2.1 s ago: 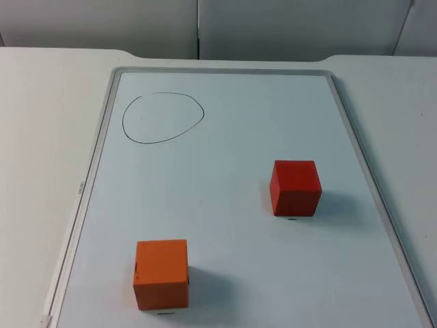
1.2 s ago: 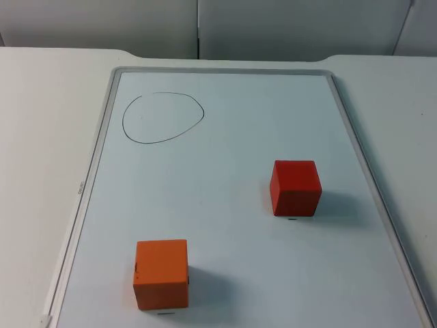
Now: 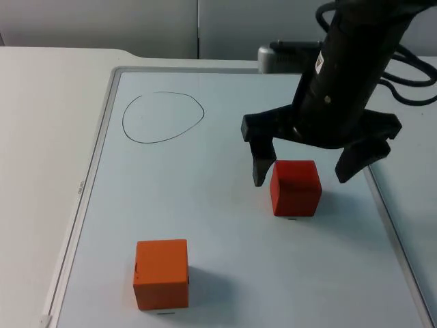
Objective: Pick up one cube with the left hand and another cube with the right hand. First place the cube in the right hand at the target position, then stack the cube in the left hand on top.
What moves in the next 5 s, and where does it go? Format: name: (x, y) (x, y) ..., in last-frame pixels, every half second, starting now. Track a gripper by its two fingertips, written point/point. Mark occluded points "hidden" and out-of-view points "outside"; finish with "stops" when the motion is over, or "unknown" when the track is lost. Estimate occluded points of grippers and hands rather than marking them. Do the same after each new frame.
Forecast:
red cube: (295, 188) (295, 188) (307, 157) (345, 31) hidden hidden hidden hidden hidden hidden hidden
left gripper: outside outside outside outside outside outside outside outside (15, 57)/(49, 58) (84, 182)/(169, 185) (119, 240)/(205, 247)
right gripper: (258, 185)/(341, 182) (261, 194)/(325, 193) (283, 163)/(332, 156) (319, 43)/(371, 20) outside outside outside outside outside outside outside

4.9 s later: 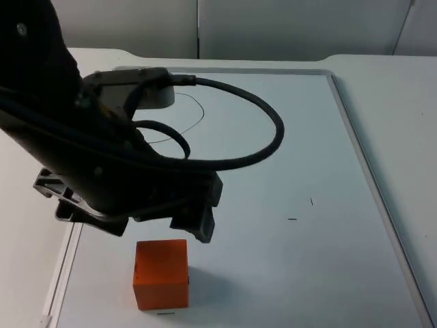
red cube: hidden hidden hidden hidden hidden hidden (366, 3) (252, 40) (204, 69) (178, 92) (163, 106)
orange cube: (161, 274) (161, 274) (158, 273) (151, 272) (169, 206) (106, 63) (58, 79) (50, 73) (49, 73) (48, 76) (47, 79)
left gripper: (120, 234)/(206, 241) (114, 262)/(200, 269) (113, 275)/(191, 282) (120, 271)/(182, 277) (135, 206)/(200, 215) (66, 57)/(149, 72) (15, 88)/(94, 96) (8, 84)/(87, 91) (7, 84)/(86, 91) (6, 87)/(85, 94) (5, 90)/(84, 96)
right gripper: outside outside outside outside outside outside (348, 11)/(391, 0) (236, 49)/(270, 31) (188, 78)/(219, 59) (165, 102)/(193, 84) (150, 117)/(177, 100)

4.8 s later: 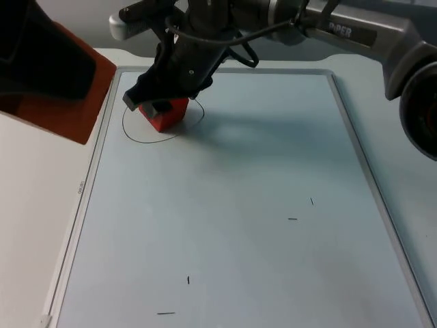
orange cube: (47, 78) (46, 79) (45, 81) (45, 81) (59, 36) (131, 17) (161, 19) (163, 42) (154, 69) (154, 77) (156, 79)
left gripper: (5, 89)/(84, 96) (4, 91)/(83, 98) (4, 93)/(82, 99) (3, 93)/(82, 100) (16, 45)/(93, 51) (98, 13)/(165, 30) (136, 10)/(189, 29) (143, 32)/(184, 50) (136, 60)/(172, 78) (137, 69)/(171, 87) (134, 66)/(181, 90)
right gripper: (150, 116)/(177, 100) (149, 118)/(177, 101) (148, 119)/(176, 102) (141, 90)/(182, 70) outside outside outside outside outside outside outside

